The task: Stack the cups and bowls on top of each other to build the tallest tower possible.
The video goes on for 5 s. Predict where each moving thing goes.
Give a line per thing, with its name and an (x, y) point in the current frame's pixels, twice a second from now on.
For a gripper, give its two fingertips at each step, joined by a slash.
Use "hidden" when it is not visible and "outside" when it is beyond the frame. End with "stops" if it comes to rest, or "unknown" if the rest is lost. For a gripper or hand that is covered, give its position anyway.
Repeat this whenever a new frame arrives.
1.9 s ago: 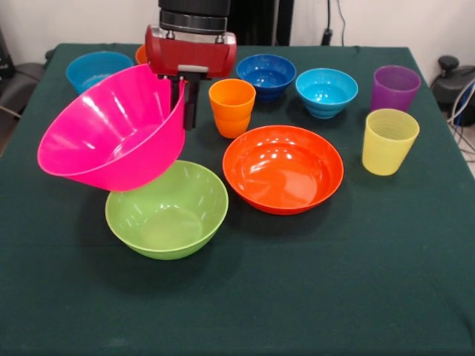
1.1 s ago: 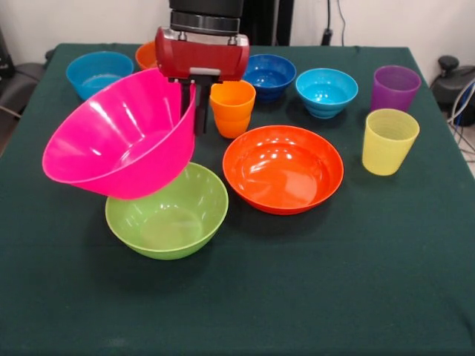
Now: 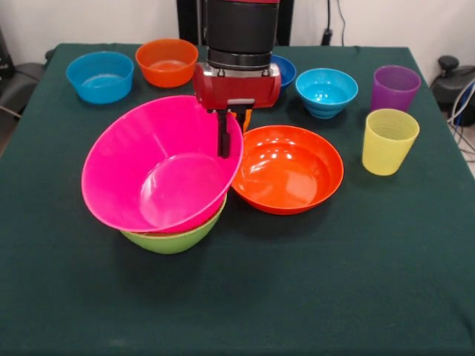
large pink bowl: (163, 165) (168, 174) (165, 175) (166, 177) (166, 180) (166, 182) (166, 183) (162, 182) (171, 179) stops
gripper: (234, 156)/(234, 156) (236, 164)/(236, 164) (234, 165)/(234, 165) (234, 167)/(234, 167) (241, 176)/(228, 177) (252, 179)/(224, 181) (252, 179)/(225, 182) (239, 152)/(208, 153) (195, 99)/(159, 97) (188, 87)/(150, 84) (210, 78)/(172, 76)

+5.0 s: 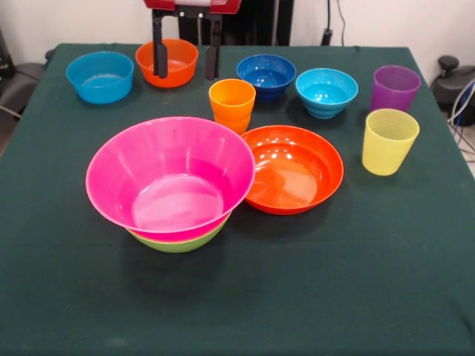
gripper: (210, 78)/(172, 76) (220, 77)/(184, 76) (233, 77)/(198, 77) (239, 79)/(205, 79) (244, 88)/(211, 89) (251, 108)/(219, 109) (241, 95)/(209, 97) (240, 77)/(207, 78) (236, 99)/(206, 101) (229, 111)/(202, 113) (229, 111)/(202, 114)

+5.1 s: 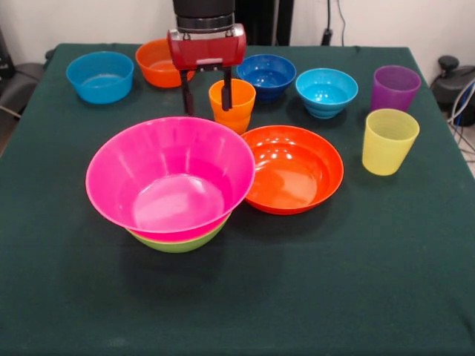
gripper: (227, 110)/(200, 113) (175, 66)/(145, 65) (130, 51)/(100, 48) (142, 78)/(114, 77) (154, 90)/(129, 91) (152, 90)/(126, 91) (147, 85)/(122, 86) (133, 82)/(108, 81) (106, 83)/(79, 81) (102, 84)/(74, 82) (105, 88)/(77, 86)

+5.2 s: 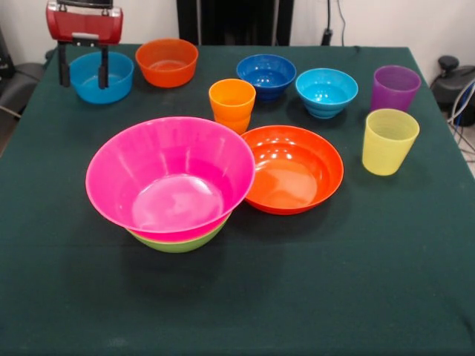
gripper: (104, 87)/(76, 86) (98, 81)/(71, 79) (96, 74)/(70, 72) (109, 83)/(84, 83) (138, 94)/(114, 96) (139, 90)/(115, 92) (99, 58)/(74, 59) (96, 52)/(70, 53) (123, 61)/(97, 64) (119, 61)/(93, 63) (113, 62)/(88, 64)

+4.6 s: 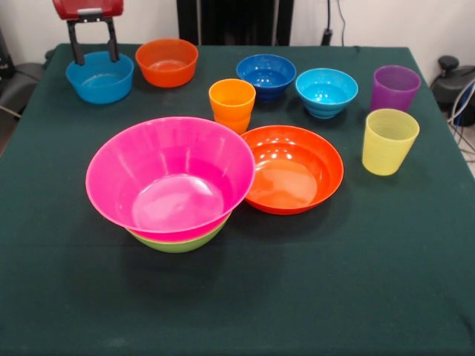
gripper: (117, 61)/(91, 63) (115, 63)/(89, 65) (115, 63)/(90, 66) (114, 64)/(89, 67) (103, 70)/(77, 71) (106, 75)/(81, 77) (115, 89)/(90, 91) (125, 93)/(102, 97) (117, 86)/(94, 90) (115, 74)/(92, 77) (96, 64)/(72, 66)

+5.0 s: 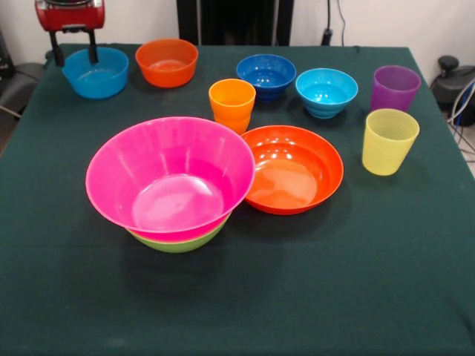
translucent blue bowl: (96, 73) (96, 73) (96, 70) (102, 75) (101, 73) (97, 65) stops
gripper: (96, 64)/(72, 66) (102, 64)/(78, 67) (116, 80)/(93, 83) (124, 97)/(102, 101) (127, 100)/(104, 104) (116, 101)/(92, 104) (102, 79)/(77, 81) (83, 56)/(58, 56) (91, 51)/(66, 52) (105, 60)/(81, 62) (106, 64)/(82, 67)

